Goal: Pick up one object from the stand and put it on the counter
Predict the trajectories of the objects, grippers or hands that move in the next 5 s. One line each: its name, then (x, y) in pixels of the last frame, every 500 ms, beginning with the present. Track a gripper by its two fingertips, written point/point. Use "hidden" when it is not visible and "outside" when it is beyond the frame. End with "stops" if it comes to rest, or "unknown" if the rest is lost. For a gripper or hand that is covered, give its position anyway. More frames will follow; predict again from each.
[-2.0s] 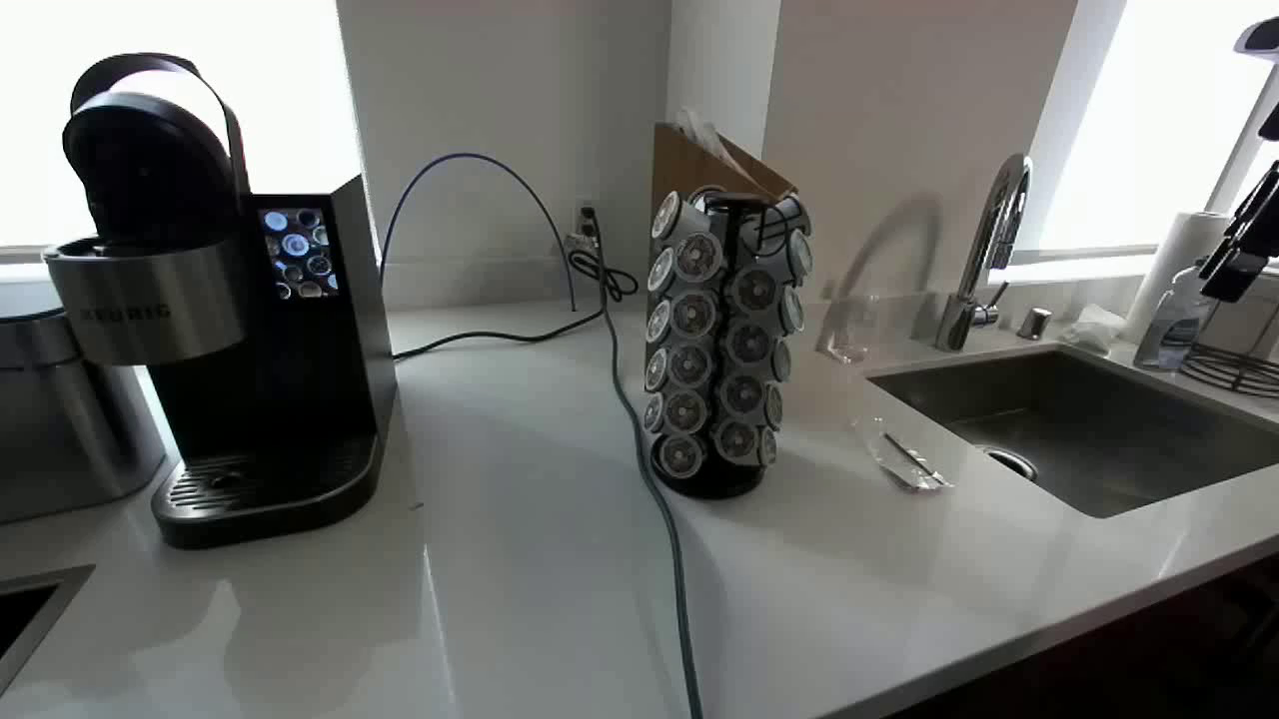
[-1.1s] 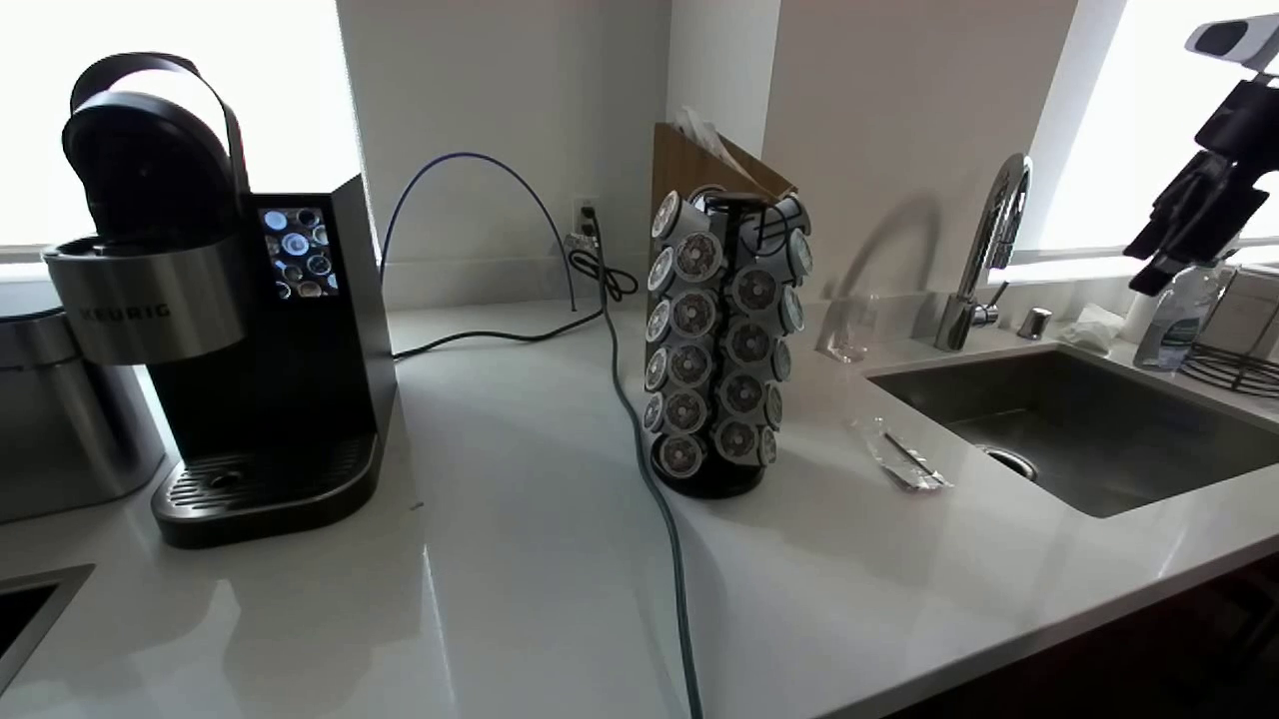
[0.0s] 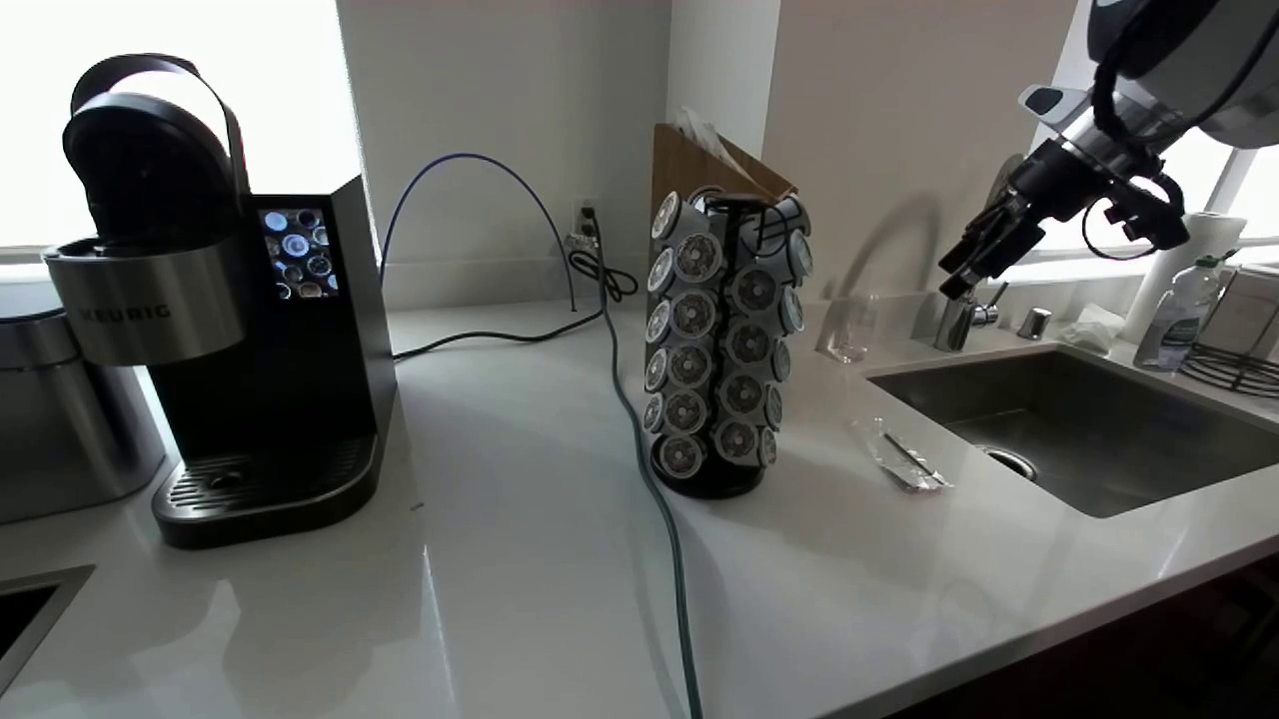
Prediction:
gripper: (942, 271)/(946, 297) (911, 295)/(913, 315) (885, 308)/(881, 328) (874, 298)/(868, 316) (824, 325)/(819, 345) (799, 333)/(795, 354) (782, 335)/(778, 356) (770, 344)/(768, 366) (760, 355)/(759, 372) stops

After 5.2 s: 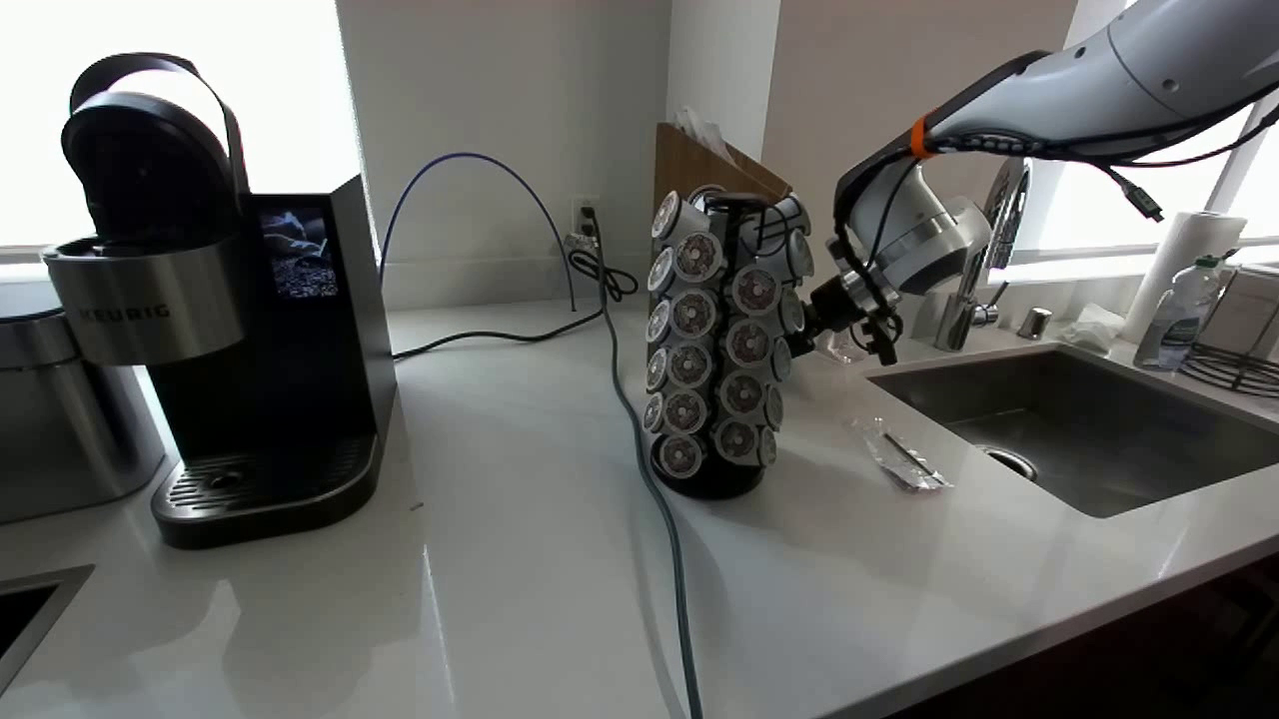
gripper: (757, 353)/(757, 365) (756, 333)/(755, 342) (768, 338)/(766, 346) (781, 336)/(778, 345) (779, 334)/(772, 349) (768, 340)/(762, 354) (763, 342)/(756, 356) (755, 345)/(749, 359) stops

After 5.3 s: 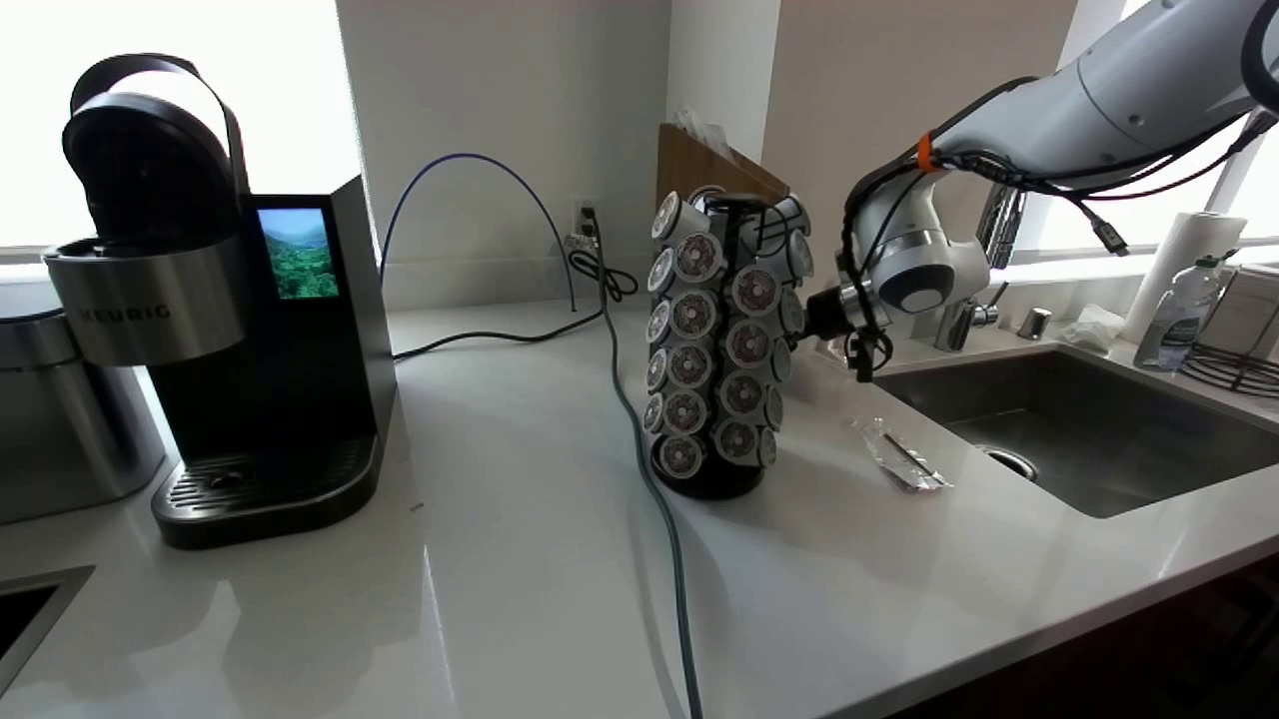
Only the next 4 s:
coffee pod with red lid: hidden hidden (811, 362) (828, 388) (845, 415) (861, 439) stops
gripper: (746, 346)/(743, 352) (762, 344)/(758, 349) (812, 361)/(809, 367) (840, 392)/(837, 398) (867, 423)/(865, 429) (881, 419)/(878, 434) (923, 372)/(916, 393) (999, 368)/(990, 391) (1034, 296)/(1031, 318)

